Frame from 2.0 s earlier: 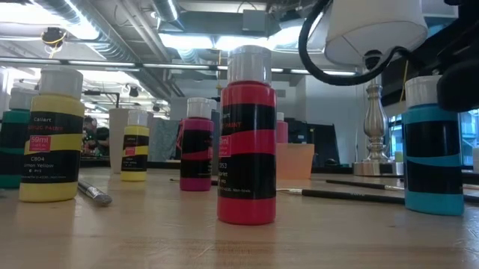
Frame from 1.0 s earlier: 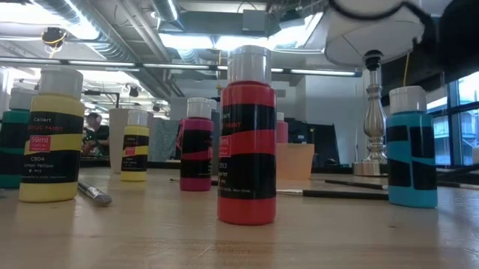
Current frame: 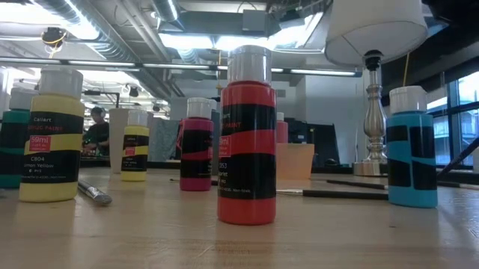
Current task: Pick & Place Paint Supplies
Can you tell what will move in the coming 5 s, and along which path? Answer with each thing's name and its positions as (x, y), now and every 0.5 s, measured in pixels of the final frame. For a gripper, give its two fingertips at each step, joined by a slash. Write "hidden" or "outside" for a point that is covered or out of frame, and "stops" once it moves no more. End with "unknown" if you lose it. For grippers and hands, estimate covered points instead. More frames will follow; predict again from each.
black-handled paintbrush: (467, 152) (465, 142) (452, 133) (425, 129) (381, 131) (347, 132) (333, 128) (327, 127) (321, 127) stops
robot's left gripper: outside outside outside (275, 20)/outside (277, 43)/(269, 24) (286, 86)/(279, 68) (303, 90)/(297, 73) (306, 90)/(301, 74) (309, 85)/(304, 68) (313, 103)/(310, 87) (324, 93)/(322, 75)
robot's right gripper: outside outside outside (468, 76)/(468, 76) (403, 83)/(403, 83) (371, 85)/(371, 85) (352, 78)/(352, 78) (343, 77)/(343, 77) (332, 74)/(332, 74) (327, 74)/(327, 74) (327, 74)/(327, 74)

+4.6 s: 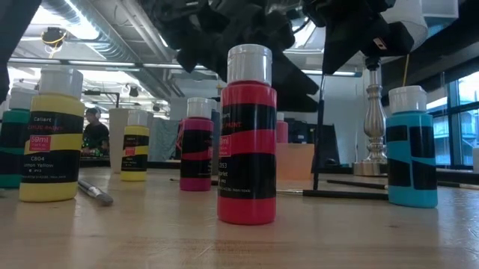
black-handled paintbrush: (320, 127) (320, 128) (319, 128) (319, 128) (318, 128) (321, 130) (324, 133) (323, 120) (309, 63) (292, 6) hidden
robot's left gripper: (317, 104)/(315, 88) (324, 93)/(322, 75) (324, 93)/(322, 77) (326, 92)/(325, 78) (327, 96)/(327, 81) (332, 109)/(332, 99) (329, 106)/(329, 106) (328, 101)/(328, 100) (313, 39)/(313, 39) outside outside
robot's right gripper: (327, 74)/(327, 74) (326, 75)/(326, 75) (325, 76)/(325, 76) (322, 75)/(322, 75) (322, 75)/(322, 75) (322, 75)/(322, 75) (321, 75)/(321, 75) outside outside outside outside

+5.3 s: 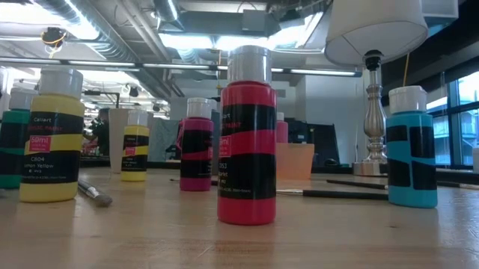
black-handled paintbrush: hidden (117, 7) (106, 36) (105, 52) (106, 59) (109, 57) (139, 17) (151, 38) (136, 54) (131, 75) (133, 96)
robot's left gripper: outside outside (105, 22)/(105, 22) (103, 41)/(103, 41) (103, 43)/(103, 43) (105, 43)/(105, 43) (126, 9)/(126, 9) (151, 33)/(151, 33) (133, 45)/(134, 45) (136, 69)/(136, 69) (137, 86)/(137, 86)

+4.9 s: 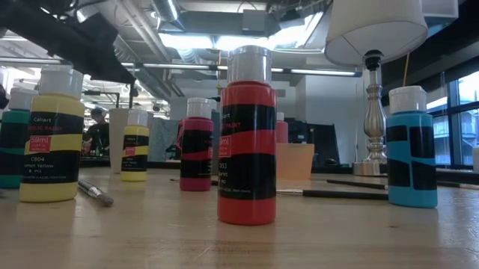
black-handled paintbrush: (131, 94) (139, 105) hidden hidden hidden hidden hidden hidden hidden hidden hidden
robot's left gripper: (135, 83)/(135, 83) (144, 91)/(144, 91) (143, 94)/(146, 91) (144, 48)/(148, 38) outside outside outside outside outside outside outside
robot's right gripper: outside outside outside outside outside outside outside outside outside outside/(411, 20) (403, 38)/(420, 53)

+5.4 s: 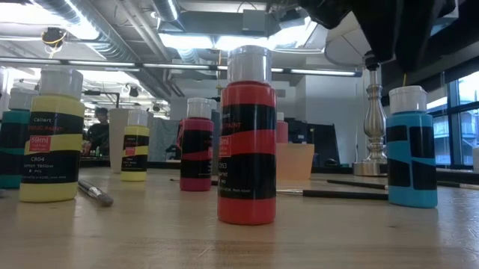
blue paint bottle: (411, 148) (411, 148) (411, 148) (411, 148) (411, 148) (411, 148) (387, 100) (364, 53) (314, 24) (248, 8) (251, 34)
robot's right gripper: (385, 63)/(408, 74) (390, 60)/(413, 72) (411, 93)/(431, 101) (391, 96)/(411, 105) (395, 96)/(411, 104) (408, 118)/(421, 123) (406, 118)/(415, 122) (395, 56)/(404, 66) outside outside (257, 17)/(266, 25)

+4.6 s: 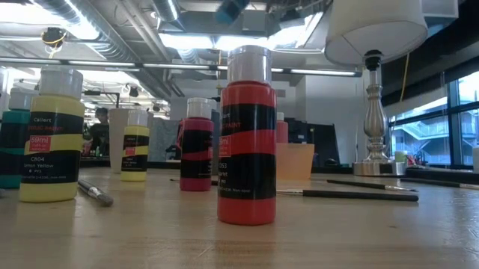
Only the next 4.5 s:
blue paint bottle: (234, 4) (255, 42) (272, 77) (279, 103) (292, 126) (296, 141) (296, 149) (294, 149) (296, 149) (298, 150)
robot's right gripper: outside (263, 30)/(272, 36) (269, 71)/(278, 74) (279, 91)/(286, 93) (291, 113)/(298, 114) (294, 127)/(301, 128) (296, 135)/(304, 136) (292, 135)/(301, 136) (294, 135)/(302, 136) (299, 135)/(307, 136)

